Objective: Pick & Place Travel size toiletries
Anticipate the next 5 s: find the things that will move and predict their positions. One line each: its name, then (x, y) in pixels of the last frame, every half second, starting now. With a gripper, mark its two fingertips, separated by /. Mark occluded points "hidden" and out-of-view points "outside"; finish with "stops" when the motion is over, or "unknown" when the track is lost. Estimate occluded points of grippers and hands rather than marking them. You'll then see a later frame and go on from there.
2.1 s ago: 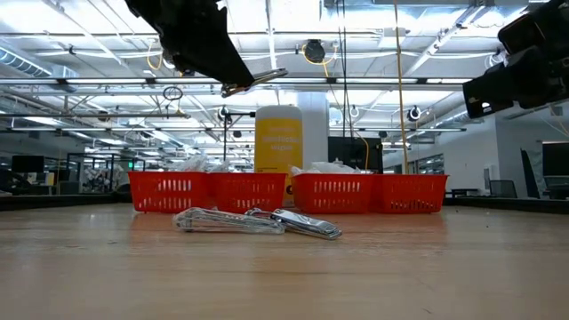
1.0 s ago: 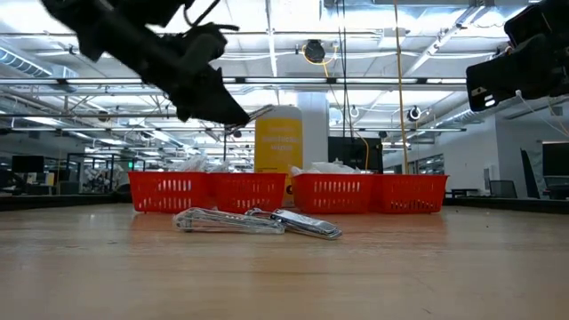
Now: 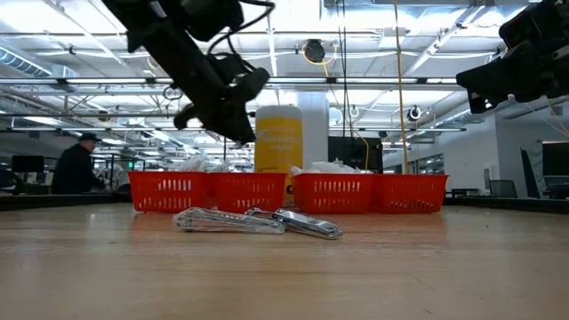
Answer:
silver nail clipper: (245, 141) (252, 159) (251, 161) hidden hidden hidden hidden hidden hidden hidden hidden
silver nail clipper with label: (307, 224) (307, 224) (307, 224) (307, 224) (307, 224) (307, 224) (307, 224) (307, 224) (307, 224) (308, 224) (318, 224)
robot's left gripper: (252, 142)/(254, 141) (255, 159)/(260, 158) (256, 158)/(262, 157) (255, 158)/(264, 156) (309, 104)/(314, 96) (301, 46)/(304, 36) (254, 151)/(266, 143) (232, 207)/(227, 214) (217, 229)/(210, 238) (222, 241)/(217, 247) (221, 244)/(219, 246)

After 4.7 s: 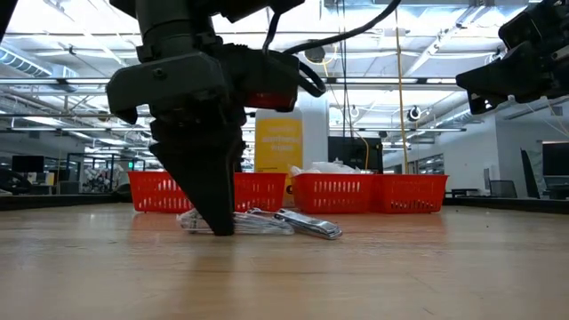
plastic-wrapped nail clipper: (235, 222) (243, 222) (244, 222) (237, 206) (235, 181) (244, 148) (252, 115) (256, 108) (255, 134) (253, 131) (257, 148)
silver nail clipper with label: (309, 224) (325, 223) stops
robot's left gripper: (222, 242)/(219, 246) (221, 243)/(218, 247) (220, 244)/(218, 246) (230, 243)/(227, 245) (248, 154)/(246, 152) (258, 94)/(256, 91) (255, 83)/(257, 81) (256, 110)/(259, 107) (256, 142)/(260, 140) (255, 133)/(259, 131) (256, 155)/(260, 153)

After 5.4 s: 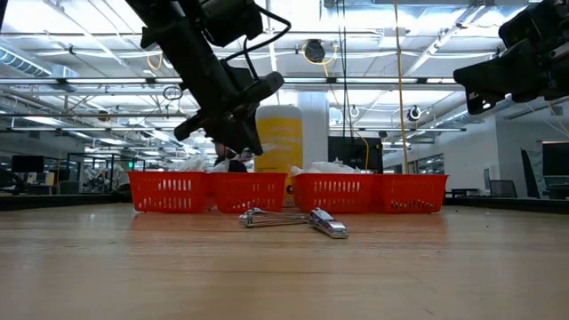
robot's left gripper: (257, 157)/(261, 155) (254, 158)/(264, 154) (256, 156)/(271, 150) (324, 79)/(329, 66) (343, 10)/outside (330, 62)/(351, 35) (268, 197)/(293, 203) (247, 227)/(274, 235) (254, 234)/(267, 237) (258, 236)/(261, 236) (258, 236)/(260, 237)

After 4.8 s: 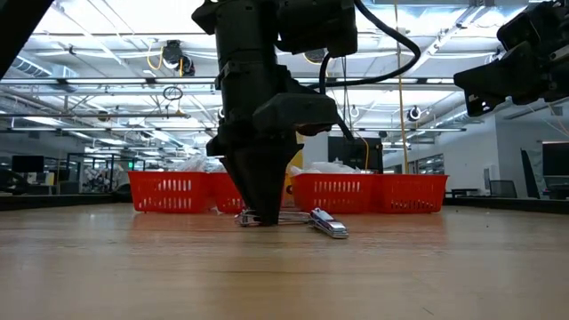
silver nail clipper: (273, 218) (273, 218) (280, 191) (285, 157) (277, 113) (260, 133) (254, 143) hidden hidden hidden hidden
robot's left gripper: (257, 236)/(260, 237) (257, 236)/(260, 237) (267, 236)/(269, 236) (283, 153)/(284, 152) (275, 120)/(277, 120) (259, 138)/(261, 137) (255, 149)/(257, 148) (254, 149)/(258, 147) (250, 150)/(263, 145) (310, 78)/(315, 62) (342, 44)/(362, 17)

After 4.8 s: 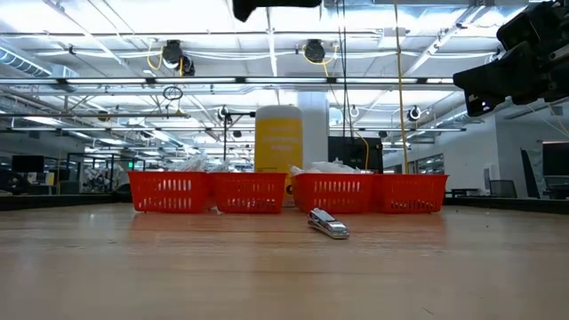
silver nail clipper with label: (328, 223) (328, 223) (310, 223) (239, 222) (236, 222) (231, 224) (218, 224) (206, 224) (221, 207) (251, 133) (258, 93)
robot's left gripper: (324, 1)/outside (340, 147)/(374, 133) (356, 201)/(404, 178) (314, 219)/(354, 205) (242, 201)/(273, 196) (224, 206)/(251, 205) (200, 226)/(222, 227) (184, 242)/(202, 246) (216, 240)/(218, 240) (261, 123)/(262, 123) (263, 98)/(264, 98)

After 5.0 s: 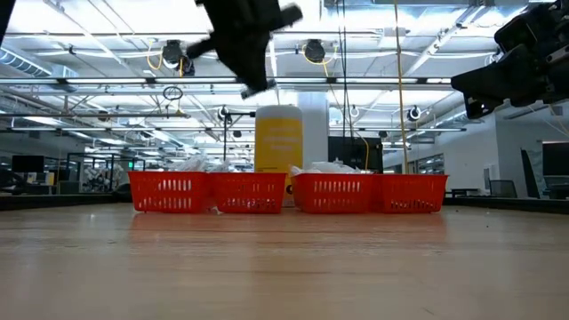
silver nail clipper with label: (258, 89) (256, 156) hidden hidden hidden hidden hidden hidden hidden hidden hidden
robot's left gripper: (263, 92)/(264, 92) (263, 160)/(264, 160) (258, 164)/(275, 160) (251, 61)/(266, 42) (180, 69)/(185, 44) (159, 96)/(145, 70) (150, 99)/(136, 76) stops
robot's right gripper: (454, 95)/(454, 95) (454, 96)/(454, 96) (454, 96)/(454, 96) (455, 94)/(455, 94) (454, 88)/(454, 88) (455, 84)/(455, 84) (456, 76)/(456, 76) stops

